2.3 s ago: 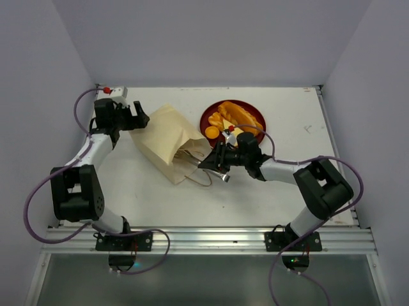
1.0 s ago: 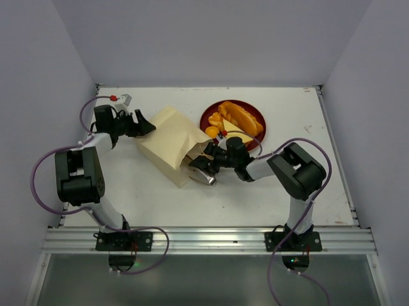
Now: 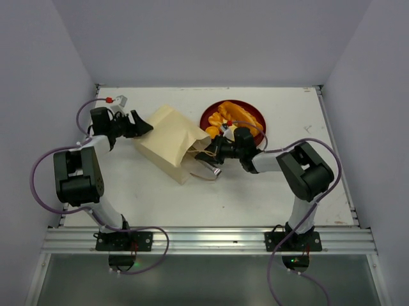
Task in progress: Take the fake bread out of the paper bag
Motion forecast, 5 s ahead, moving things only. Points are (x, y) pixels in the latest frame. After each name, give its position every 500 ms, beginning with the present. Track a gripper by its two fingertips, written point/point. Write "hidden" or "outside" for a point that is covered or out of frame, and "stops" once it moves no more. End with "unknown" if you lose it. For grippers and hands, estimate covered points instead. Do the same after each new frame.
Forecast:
tan paper bag: (172, 144) (175, 147) (179, 150) (181, 152) stops
metal tongs: (194, 158) (211, 160) (218, 161) (220, 163) (220, 165) (221, 166) (223, 166) (232, 168) (241, 168) (269, 170) (300, 166)
robot's left gripper: (142, 128)/(152, 127) (140, 127)/(151, 125) (139, 127)/(150, 125) (141, 128)/(152, 126) (146, 129)/(156, 127) (146, 129)/(157, 127) (136, 118)/(149, 117) (135, 122)/(149, 121) (135, 127)/(149, 127) (135, 128)/(149, 129) (136, 129)/(150, 130)
robot's right gripper: (196, 157)/(196, 158) (213, 161)/(213, 162) (221, 164)/(221, 164) (220, 166)/(223, 168) (221, 169)/(226, 172) (221, 168)/(225, 171) (224, 169)/(228, 171) (232, 172)/(236, 173) (241, 172)/(243, 172) (271, 175)/(272, 173) (302, 170)/(304, 168)

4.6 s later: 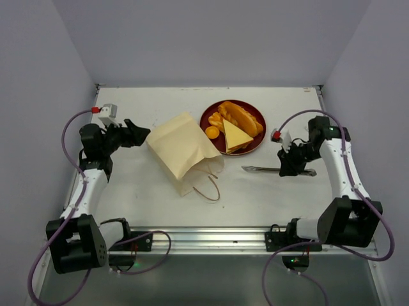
metal tongs: (279, 171) (304, 165) (305, 161) (303, 162) (304, 161) (303, 163) (289, 170) (265, 176) (242, 184) (231, 179) (223, 174)
robot's right gripper: (280, 174)/(281, 172) (303, 167)/(305, 166) (301, 169)/(309, 167) (298, 170)/(312, 163) (299, 169)/(309, 162) (305, 170)/(307, 168) (288, 181)/(292, 177) (266, 177)/(267, 172) (243, 190)/(243, 186) (229, 180)/(232, 180) (222, 175)/(225, 179)

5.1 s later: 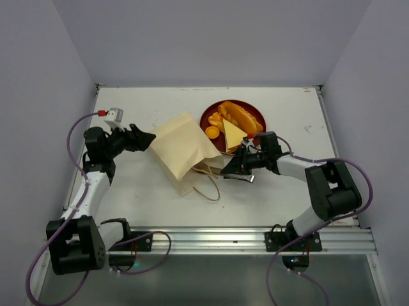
metal tongs: (222, 173) (220, 171) (220, 170) (219, 169) (217, 165) (216, 163) (219, 162) (231, 163) (240, 163) (246, 166) (251, 168)
robot's left gripper: (141, 133)/(155, 135) (141, 133)/(155, 135) (141, 133)/(155, 135) (141, 133)/(155, 135) (141, 134)/(155, 135) (142, 135)/(155, 136) (142, 134)/(155, 136) (141, 133)/(155, 136) (142, 133)/(155, 136) (149, 137)/(163, 141) (168, 141)/(182, 153)
robot's right gripper: (221, 173)/(223, 177) (219, 167)/(221, 174) (219, 167)/(222, 174) (219, 166)/(222, 174) (218, 162)/(221, 170) (217, 162)/(218, 166) (220, 161)/(221, 162) (234, 164)/(235, 165) (238, 165)/(239, 166) (244, 168)/(246, 169) (247, 170)/(249, 171)

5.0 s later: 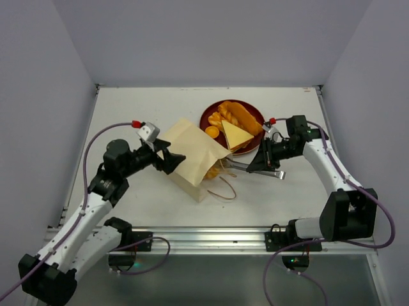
tan paper bag: (190, 159) (190, 158) (187, 152) (181, 142) (169, 132) (152, 131) (151, 134) (153, 137) stops
metal tongs: (251, 168) (252, 170) (251, 171) (250, 171) (249, 167) (260, 153) (264, 141) (265, 137) (258, 134) (250, 130) (249, 130)
ring-shaped twisted bread: (207, 164) (207, 164) (207, 164) (206, 164) (204, 159) (215, 141) (218, 125) (219, 122) (218, 116) (216, 109) (218, 111)
robot's left gripper: (171, 143)/(185, 156) (195, 176)/(214, 191) (198, 170)/(201, 171) (187, 147)/(187, 147) (175, 139)/(175, 139) (156, 135)/(156, 135) (152, 137)/(152, 137) (152, 140)/(152, 140) stops
robot's right gripper: (247, 170)/(249, 171) (248, 173)/(249, 174) (248, 174)/(249, 174) (248, 173)/(249, 174) (247, 169)/(249, 170) (257, 155)/(258, 156) (265, 142)/(265, 143) (265, 140)/(266, 140) (266, 126)/(267, 126) (248, 132)/(249, 133) (246, 137)/(247, 138)

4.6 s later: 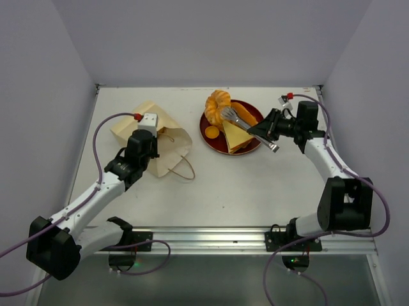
tan paper bag: (153, 138) (153, 138) (153, 139) (153, 139) (156, 139) (162, 139) (166, 136) (167, 137) stops
metal tongs: (249, 129) (249, 130) (249, 131) (250, 129) (244, 136) (228, 152) (217, 156) (201, 149) (195, 144) stops
ring-shaped twisted bread: (218, 108) (218, 113) (217, 117) stops
speckled bread slice: (154, 128) (154, 128) (155, 129) (155, 129) (159, 129) (166, 129) (167, 126) (169, 126) (170, 127) (170, 128) hidden
robot's left gripper: (152, 142)/(152, 142) (153, 143)/(153, 143) (152, 142)/(152, 142) (152, 142)/(152, 142) (153, 143)/(153, 143) (158, 136)/(158, 136) (168, 136)/(168, 136) (169, 136)/(169, 136) (172, 139)/(172, 139) (173, 140)/(173, 140) (176, 142)/(176, 142)
robot's right gripper: (248, 131)/(249, 132) (246, 136)/(247, 138) (246, 132)/(249, 136) (247, 130)/(251, 134) (252, 129)/(256, 131) (228, 157)/(231, 156) (215, 156)/(218, 156) (197, 153)/(201, 156) (193, 144)/(198, 149) stops

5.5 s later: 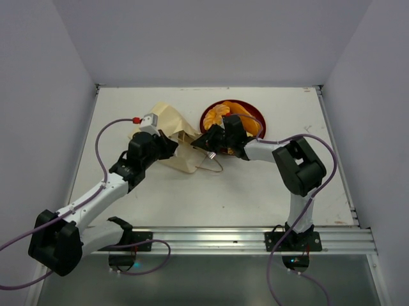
tan paper bag: (169, 138) (166, 137) (163, 133) (159, 130) (157, 129) (156, 128) (158, 127) (159, 126) stops
metal tongs: (190, 141) (201, 146) (214, 154) (229, 154) (247, 148) (265, 143) (271, 142) (276, 144) (276, 142) (279, 139) (284, 136)
speckled bread slice: hidden (172, 135) (179, 145) (187, 145) (205, 132) (224, 121) (232, 121) (240, 122) (238, 121) stops
robot's left gripper: (177, 143)/(177, 143) (170, 140)/(170, 140) (166, 134)/(166, 134) (164, 132)/(164, 132) (158, 129)/(158, 129) (157, 128)/(157, 128) (155, 127)/(155, 127) stops
robot's right gripper: (192, 144)/(194, 146) (201, 146)/(203, 148) (211, 155)/(213, 157) (225, 156)/(226, 158) (248, 151)/(248, 152) (264, 144)/(264, 146) (270, 142)/(270, 144) (275, 144)/(275, 147) (275, 143)/(275, 149) (277, 140)/(277, 146) (283, 136)/(284, 140)

